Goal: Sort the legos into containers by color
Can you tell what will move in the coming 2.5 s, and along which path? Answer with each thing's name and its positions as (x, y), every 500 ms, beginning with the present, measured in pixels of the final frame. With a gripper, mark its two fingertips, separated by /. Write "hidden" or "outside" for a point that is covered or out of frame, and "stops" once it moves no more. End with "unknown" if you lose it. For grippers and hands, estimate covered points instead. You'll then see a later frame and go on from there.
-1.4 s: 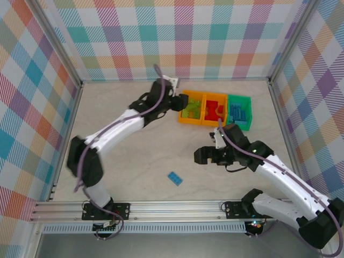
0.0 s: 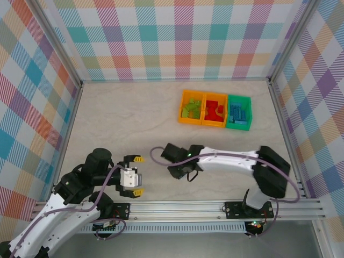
robot's left gripper: (145, 163)/(144, 188) (156, 136)/(165, 158) (153, 132)/(167, 147) (121, 131)/(141, 135) (104, 134)/(124, 134) (105, 128)/(124, 126)
robot's right gripper: (175, 171)/(179, 168) (219, 119)/(224, 119) (236, 102)/(242, 104) (234, 105)/(246, 108) (231, 133)/(249, 136) (229, 126)/(247, 127)

